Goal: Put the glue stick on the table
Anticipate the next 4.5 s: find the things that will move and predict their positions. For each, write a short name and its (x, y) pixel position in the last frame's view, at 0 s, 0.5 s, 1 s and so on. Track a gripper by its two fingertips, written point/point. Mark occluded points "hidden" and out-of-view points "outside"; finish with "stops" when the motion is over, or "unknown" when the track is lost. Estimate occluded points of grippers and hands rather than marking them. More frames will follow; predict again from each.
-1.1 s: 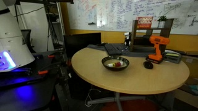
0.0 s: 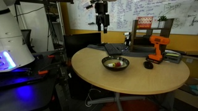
glue stick: (115, 64) (115, 64) (115, 64) (115, 64) (116, 62) (111, 52) (98, 52) (88, 59) (88, 61) (88, 63)
gripper: (106, 33)/(100, 32) (118, 51)/(111, 47) (121, 62)/(114, 57) (121, 68)/(117, 64) (120, 64)/(118, 62) (115, 53)/(113, 51) (102, 54)/(100, 53) (92, 61)/(90, 59) (88, 60)/(86, 59) (93, 57)/(89, 56)

